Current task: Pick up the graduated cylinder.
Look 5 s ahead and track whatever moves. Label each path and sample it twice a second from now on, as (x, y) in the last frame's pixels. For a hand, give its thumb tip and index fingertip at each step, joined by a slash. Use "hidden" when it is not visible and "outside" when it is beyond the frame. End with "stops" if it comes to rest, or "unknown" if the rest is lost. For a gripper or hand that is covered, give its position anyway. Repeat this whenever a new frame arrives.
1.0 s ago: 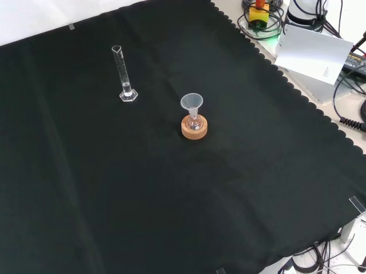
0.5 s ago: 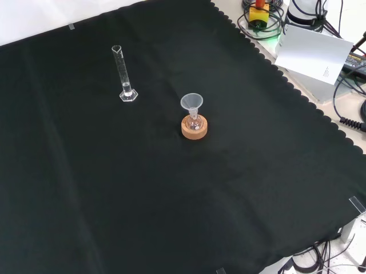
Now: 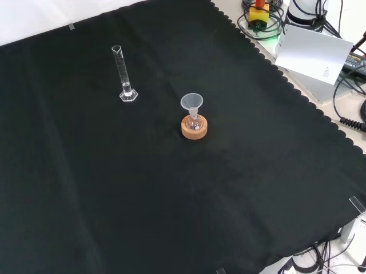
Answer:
five-fingered robot hand: outside outside outside outside (135, 19)/(98, 8) outside outside (127, 31)/(94, 25) (128, 39)/(94, 33) (131, 52)/(98, 45) (134, 61)/(100, 55)

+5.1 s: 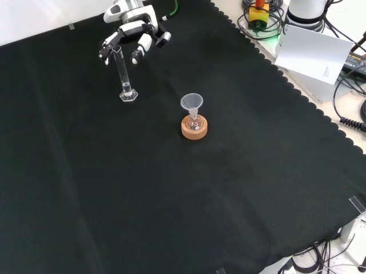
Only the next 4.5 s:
clear graduated cylinder: (124, 75) (124, 75) (124, 75) (124, 75) (125, 75) (125, 75) (125, 72) (126, 64) (132, 54) (149, 51)
five-fingered robot hand: (134, 62)/(101, 57) (134, 66)/(103, 63) (133, 69)/(105, 67) (132, 73)/(106, 71) (131, 75)/(109, 73) (130, 75)/(112, 74) (129, 73)/(114, 72) (130, 65)/(117, 65) (138, 58)/(124, 57) (155, 55)/(140, 54)

